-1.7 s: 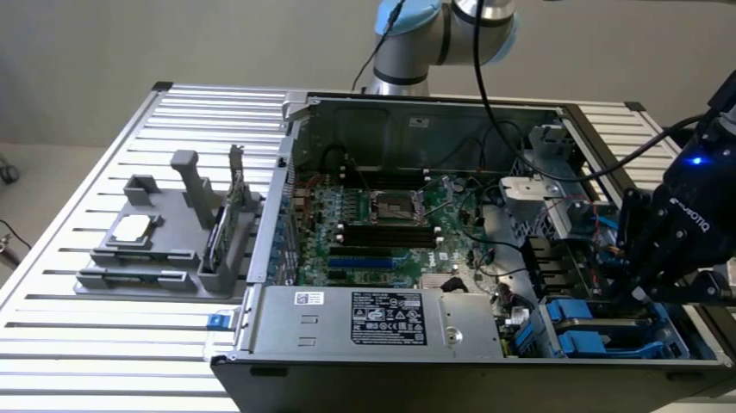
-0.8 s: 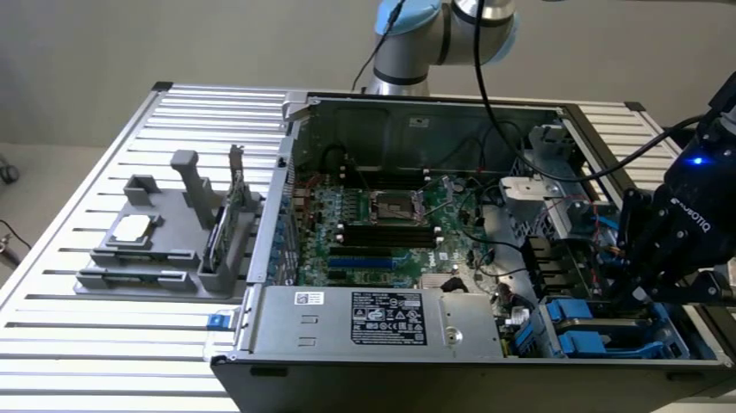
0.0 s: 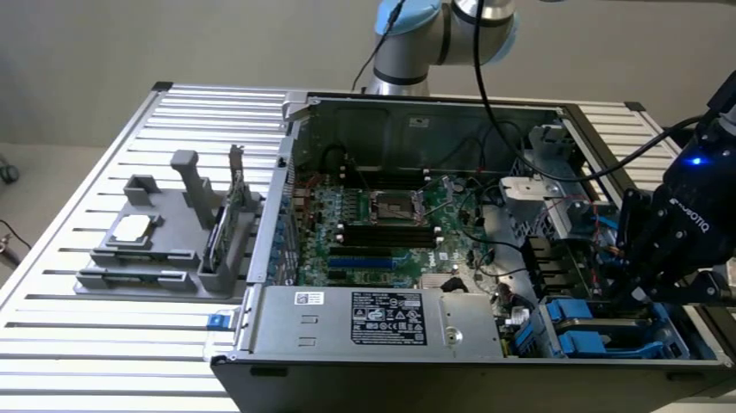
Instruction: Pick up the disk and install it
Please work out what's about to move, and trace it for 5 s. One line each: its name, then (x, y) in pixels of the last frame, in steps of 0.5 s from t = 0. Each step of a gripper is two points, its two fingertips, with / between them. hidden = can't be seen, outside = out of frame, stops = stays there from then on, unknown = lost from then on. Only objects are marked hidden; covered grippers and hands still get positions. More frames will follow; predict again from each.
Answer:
gripper: (619, 306)/(616, 300) (618, 307)/(615, 301) (617, 307)/(614, 302) (621, 309)/(614, 297) (632, 300)/(624, 287) (647, 288)/(638, 275) (656, 278)/(646, 265) (643, 274)/(635, 261) (629, 272)/(621, 259) (621, 272)/(613, 259) (621, 272)/(613, 259)

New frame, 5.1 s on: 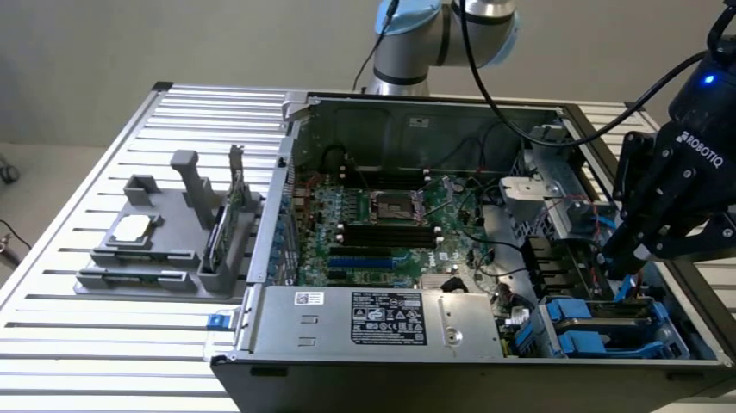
gripper: (621, 272)/(613, 259) (621, 272)/(613, 259) (620, 273)/(612, 260) (617, 276)/(609, 264) (614, 278)/(607, 265) (612, 276)/(605, 263) (611, 274)/(604, 262) (611, 274)/(604, 262) (609, 277)/(602, 265) stops

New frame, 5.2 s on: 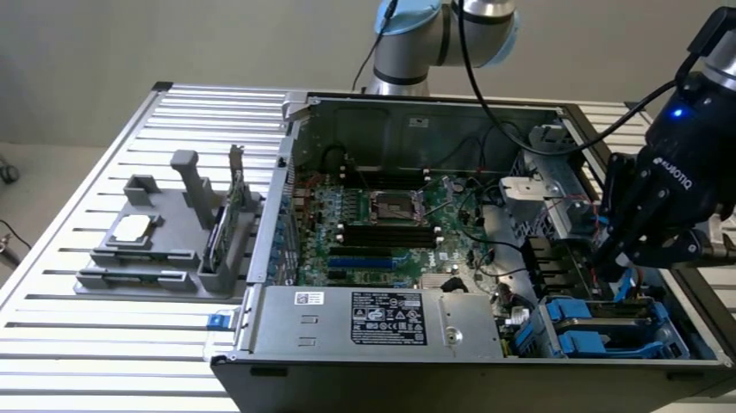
gripper: (605, 275)/(602, 270) (603, 274)/(600, 269) (604, 276)/(601, 270) (606, 282)/(603, 276) (608, 287)/(605, 281) (608, 289)/(605, 283) (609, 293)/(606, 287) (609, 296)/(606, 290) stops

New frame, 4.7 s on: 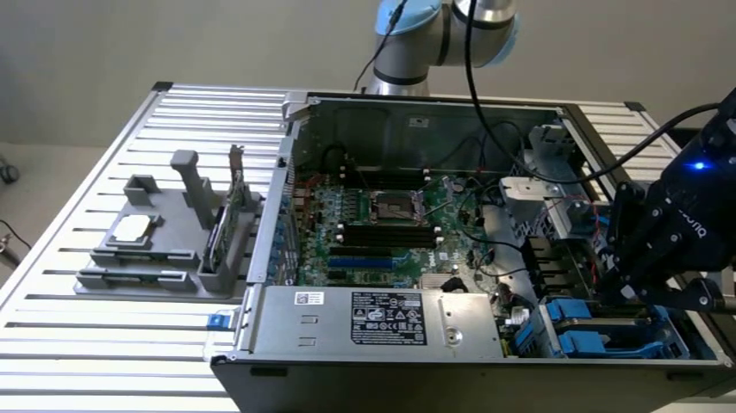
gripper: (608, 300)/(605, 294) (607, 301)/(604, 295) (606, 301)/(603, 295) (606, 302)/(604, 296) (606, 304)/(603, 298) (604, 305)/(601, 298) (603, 305)/(600, 298) (606, 306)/(600, 293) (613, 300)/(606, 285) (606, 298)/(600, 283) (599, 296)/(593, 282)

